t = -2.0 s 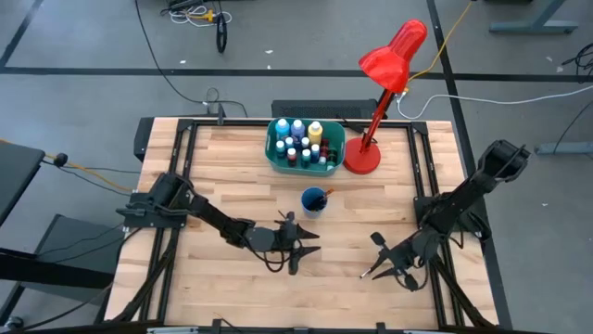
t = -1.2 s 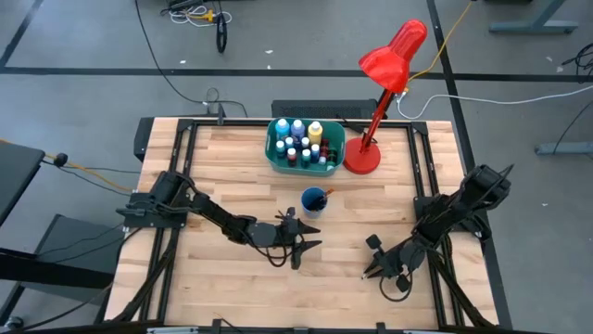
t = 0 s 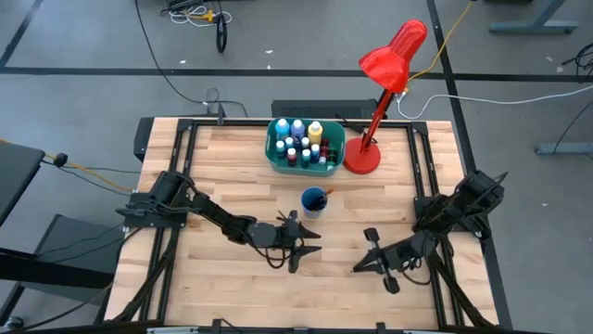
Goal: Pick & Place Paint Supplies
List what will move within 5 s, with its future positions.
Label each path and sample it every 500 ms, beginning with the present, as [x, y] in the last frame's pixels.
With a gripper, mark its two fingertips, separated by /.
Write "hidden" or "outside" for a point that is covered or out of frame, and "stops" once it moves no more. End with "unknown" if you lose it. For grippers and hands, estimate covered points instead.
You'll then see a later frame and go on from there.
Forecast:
white-tipped paintbrush: [369, 262] [343, 245] [329, 242] [327, 243] [325, 241] [320, 242] [314, 233] [307, 211] [293, 203] hidden [275, 215]
robot's left gripper: [321, 237]/[321, 247] [323, 242]/[322, 253] [333, 232]/[334, 244] [332, 234]/[333, 246] [333, 241]/[333, 243] [331, 241]/[331, 243] [327, 237]/[327, 238] [318, 207]/[319, 208] [309, 196]/[309, 198] [310, 201]/[311, 204] [313, 196]/[315, 200]
robot's right gripper: [354, 271]/[354, 271] [327, 249]/[327, 248] [310, 244]/[310, 243] [311, 246]/[311, 245] [311, 243]/[311, 241] [317, 252]/[317, 239] [344, 233]/[348, 220] [355, 231]/[358, 219] stops

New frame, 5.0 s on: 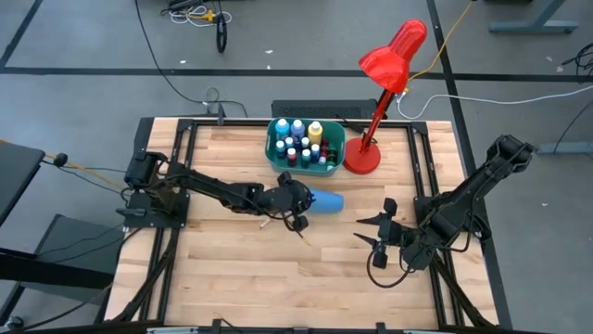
blue cup: [324, 201] [325, 198] [325, 198] [324, 197] [321, 197] [311, 196] [302, 195] hidden hidden hidden hidden
white-tipped paintbrush: [275, 215] [265, 209] stops
robot's left gripper: [313, 196]/[315, 201] [309, 196]/[313, 204] [303, 196]/[309, 204] [309, 198]/[314, 205] [314, 199]/[316, 202] [314, 200]/[314, 201] [299, 206]/[299, 206] [292, 204]/[292, 205] [270, 200]/[270, 201] [273, 190]/[273, 191] [263, 196]/[263, 197]
robot's right gripper: [354, 233]/[356, 221] [345, 228]/[349, 213] [347, 211]/[354, 200] [340, 211]/[345, 200] [333, 212]/[338, 200] [326, 217]/[331, 206] [327, 231]/[329, 219] [321, 239]/[322, 226] [322, 239]/[323, 226] [323, 240]/[324, 227] [324, 243]/[324, 230]

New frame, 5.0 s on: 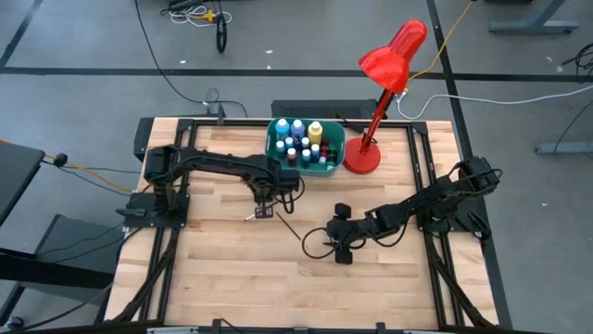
white-tipped paintbrush: [263, 210] [263, 210] [263, 210] [263, 210] [263, 210] [263, 210] [263, 210] [267, 213] [287, 227] [284, 202] hidden
tan-tipped paintbrush: [292, 230] [292, 230] [292, 230] [292, 230] [292, 230] [292, 230] [292, 230] [295, 236] [309, 263] [305, 276] [303, 280]
robot's left gripper: [263, 196]/[263, 197] [258, 193]/[258, 198] [262, 186]/[262, 192] [262, 192]/[263, 198] [255, 214]/[257, 219] [243, 212]/[246, 216] [250, 215]/[253, 220] [254, 220]/[254, 220] [272, 232]/[273, 233] [269, 209]/[269, 209] [253, 168]/[253, 169]
robot's right gripper: [324, 243]/[324, 230] [323, 243]/[323, 230] [323, 243]/[323, 230] [323, 244]/[323, 230] [319, 244]/[319, 231] [318, 244]/[317, 231] [318, 244]/[317, 231] [318, 244]/[317, 231] [318, 246]/[317, 232] [317, 246]/[316, 232] [316, 257]/[315, 243]

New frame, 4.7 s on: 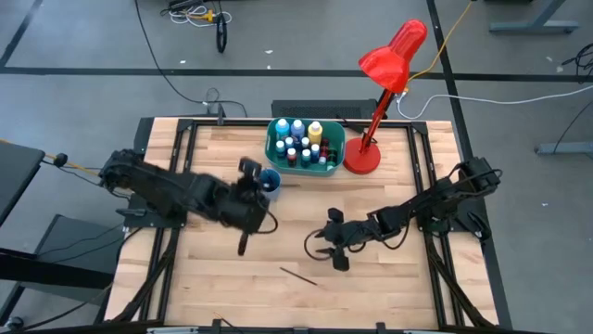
white-tipped paintbrush: [277, 186] hidden hidden hidden hidden [264, 179] stops
tan-tipped paintbrush: [304, 279] [303, 281] [302, 282] [302, 282] [302, 282] [302, 282] [302, 282] [302, 280] [307, 276] [312, 270] [313, 254]
robot's left gripper: [263, 187]/[263, 188] [248, 169]/[248, 169] [253, 170]/[252, 171] [262, 171]/[259, 174] [287, 176]/[286, 180] [286, 193]/[284, 197] [282, 208]/[281, 212] [282, 215]/[281, 219] [284, 221]/[283, 226] [283, 251]/[283, 256] [306, 246]/[307, 256]
robot's right gripper: [316, 250]/[315, 237] [316, 255]/[315, 241] [316, 255]/[315, 241] [316, 255]/[315, 241] [316, 266]/[314, 251] [308, 290]/[309, 276] [304, 289]/[308, 277] [305, 285]/[306, 279] [306, 278]/[306, 277] [315, 277]/[315, 277] [318, 253]/[318, 253]

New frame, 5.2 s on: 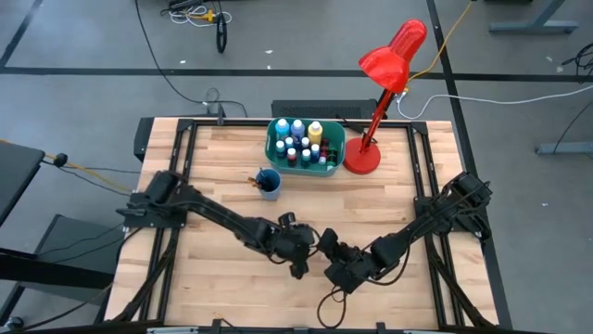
tan-tipped paintbrush: [312, 246] [312, 243] [312, 242] [315, 241] [319, 241] [324, 246] [329, 239] [331, 239] [335, 230] [313, 211] [284, 192]
robot's left gripper: [306, 239]/[309, 251] [309, 240]/[311, 251] [311, 243]/[311, 244] [310, 240]/[310, 241] [317, 239]/[317, 240] [328, 246]/[328, 248] [331, 236]/[331, 238] [330, 235]/[331, 239] [317, 229]/[319, 238] [288, 216]/[292, 226] [277, 206]/[281, 216]
robot's right gripper: [317, 247]/[317, 247] [316, 243]/[316, 243] [315, 246]/[314, 245] [327, 249]/[326, 245] [357, 232]/[357, 227] [348, 251]/[347, 242] [343, 250]/[341, 240] [339, 242]/[339, 240] [334, 233]/[334, 232] [313, 200]/[313, 199] [270, 181]/[270, 180]

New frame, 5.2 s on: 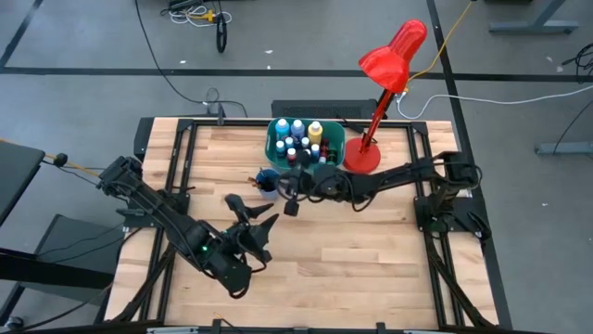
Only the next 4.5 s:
tan-tipped paintbrush: [272, 184] [261, 183] stops
robot's left gripper: [273, 203]/[278, 213] [261, 194]/[268, 204] [227, 165]/[231, 177] [232, 198]/[231, 209] [240, 181]/[240, 192] [233, 183]/[232, 193] [221, 181]/[221, 191] [230, 181]/[230, 191] stops
robot's right gripper: [270, 180]/[270, 178] [270, 183]/[272, 176] [320, 188]/[321, 182] [355, 203]/[354, 197] [372, 210]/[371, 204] [381, 207]/[380, 202] [392, 207]/[391, 202] [393, 209]/[392, 204] [388, 223]/[386, 219] [384, 233]/[382, 228]

